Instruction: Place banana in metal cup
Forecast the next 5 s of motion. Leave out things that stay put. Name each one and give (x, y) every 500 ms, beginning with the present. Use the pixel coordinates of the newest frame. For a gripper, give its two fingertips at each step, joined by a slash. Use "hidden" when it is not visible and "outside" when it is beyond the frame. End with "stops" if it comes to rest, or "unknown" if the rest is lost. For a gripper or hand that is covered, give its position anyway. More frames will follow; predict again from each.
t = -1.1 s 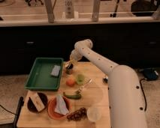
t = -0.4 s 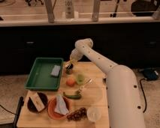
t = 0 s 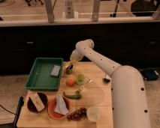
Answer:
robot's right gripper: (75, 66)/(69, 60) (78, 68)/(68, 58) stops

